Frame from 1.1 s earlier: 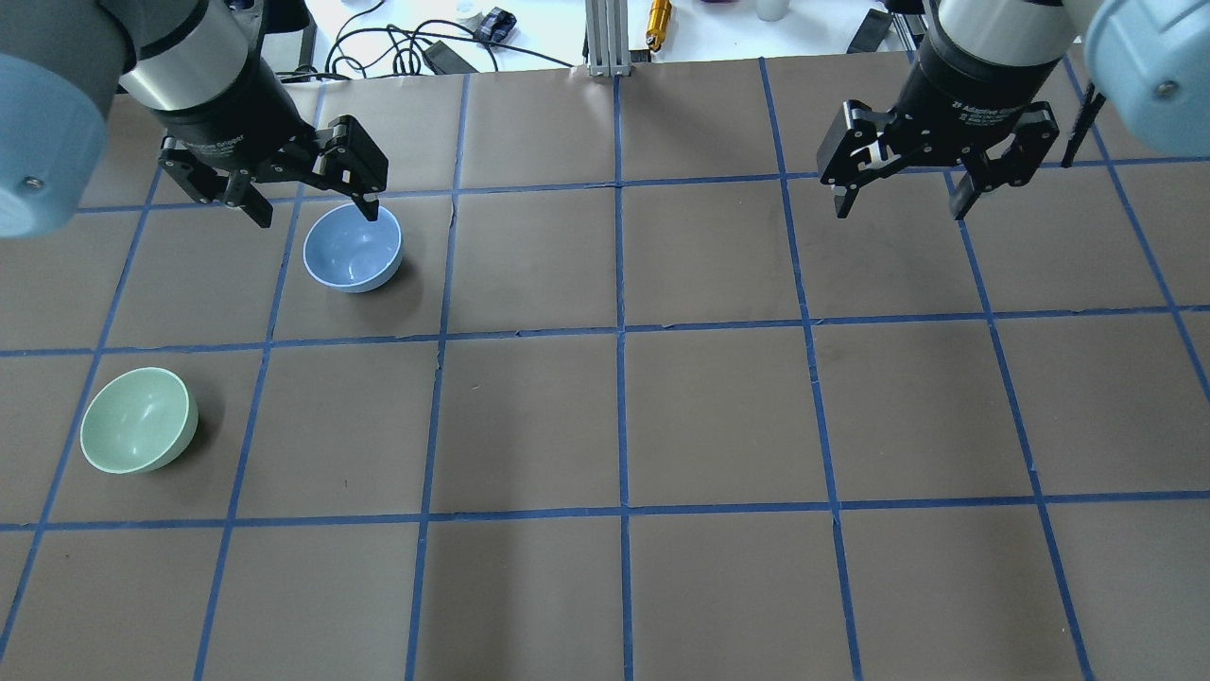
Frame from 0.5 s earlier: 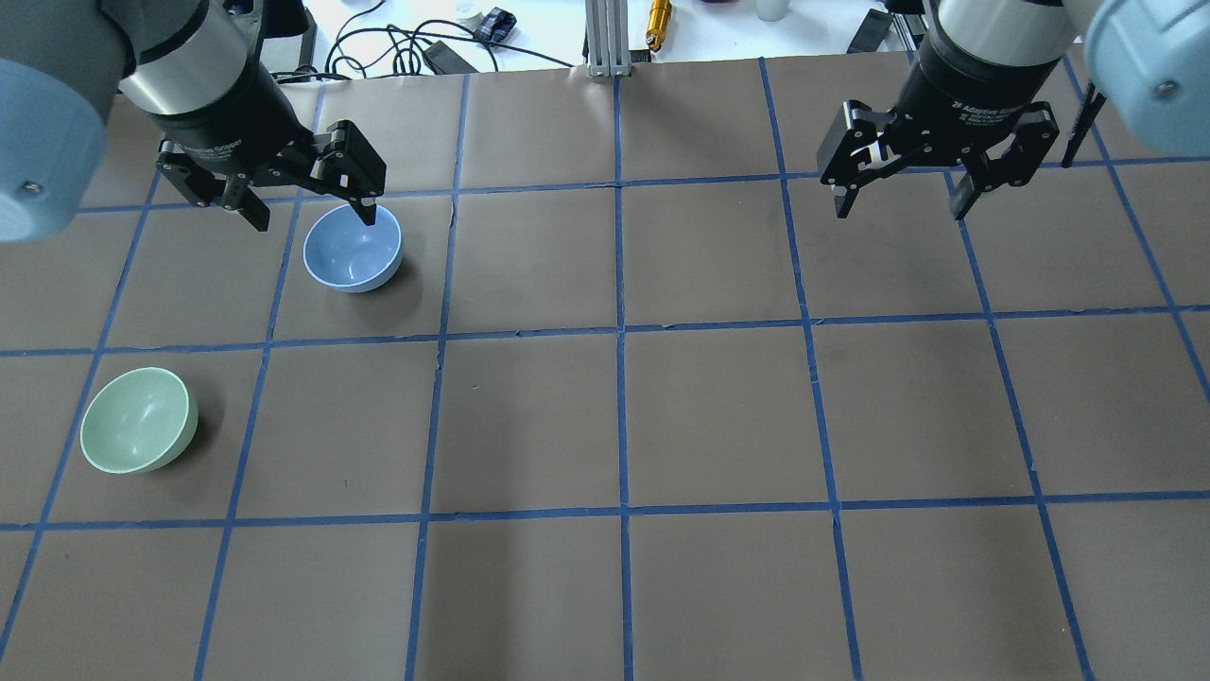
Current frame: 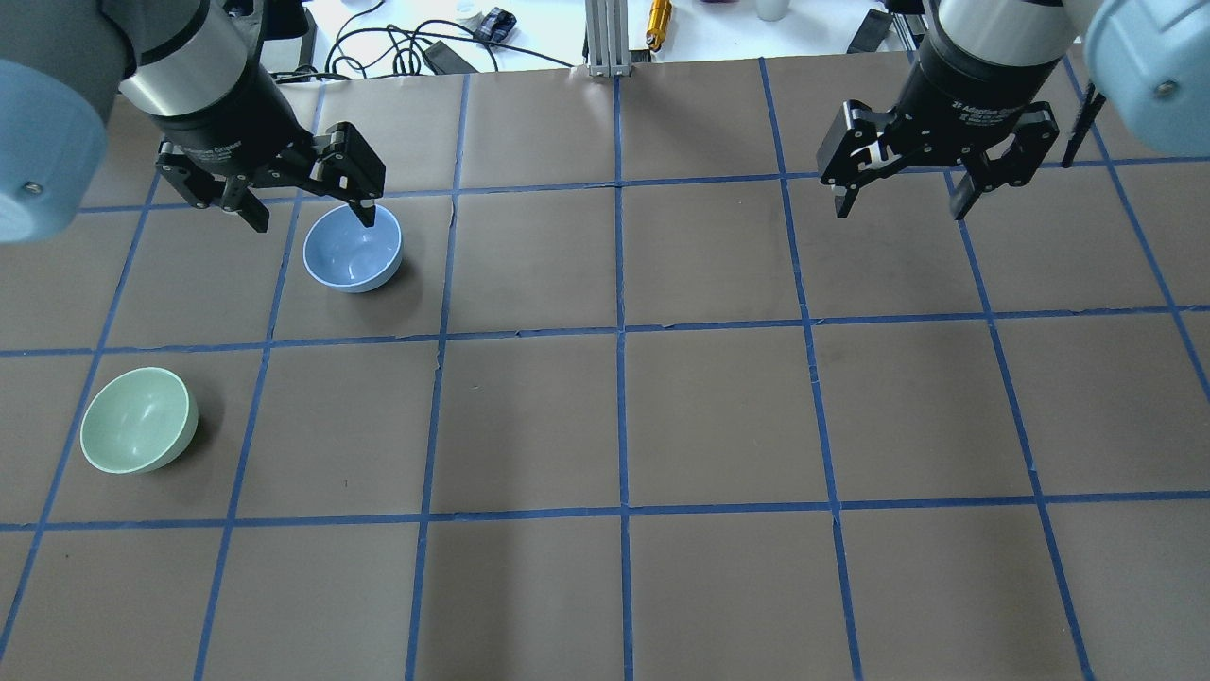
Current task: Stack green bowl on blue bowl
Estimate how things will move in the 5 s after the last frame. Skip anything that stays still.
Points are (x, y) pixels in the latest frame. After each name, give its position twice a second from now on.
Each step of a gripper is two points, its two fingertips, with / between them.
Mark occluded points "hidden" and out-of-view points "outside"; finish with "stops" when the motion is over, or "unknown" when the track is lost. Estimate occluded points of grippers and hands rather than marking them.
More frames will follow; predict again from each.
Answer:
green bowl: (140, 420) (140, 420) (140, 420) (140, 420) (140, 420) (140, 420) (140, 420) (140, 420) (147, 419) (149, 358) (183, 288)
robot's left gripper: (272, 224)/(369, 219) (269, 225)/(366, 220) (197, 250)/(288, 247) (111, 317)/(189, 316) (57, 372)/(125, 376) (48, 390)/(112, 393) (59, 409)/(120, 410) (79, 428)/(121, 428) (105, 427)/(110, 427) (97, 373)/(100, 373) (140, 277)/(143, 277)

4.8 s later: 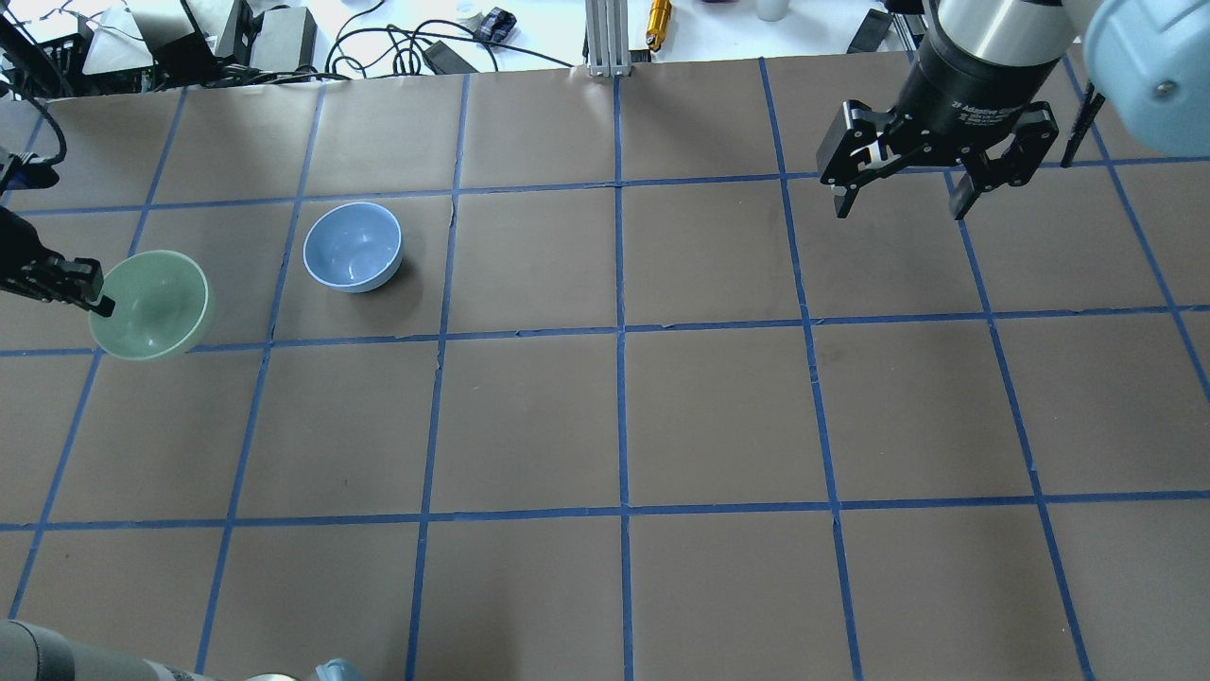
green bowl: (151, 305) (215, 272) (279, 239) (328, 218) (339, 228) (348, 237) stops
robot's left gripper: (106, 314)/(109, 314) (190, 256)/(193, 255) (255, 226)/(257, 226) (286, 231)/(289, 230) (296, 237)/(299, 237) (300, 242)/(304, 241) (276, 219)/(330, 212) (267, 191)/(343, 188) (274, 196)/(365, 188) (275, 201)/(373, 192) (272, 208)/(370, 199)

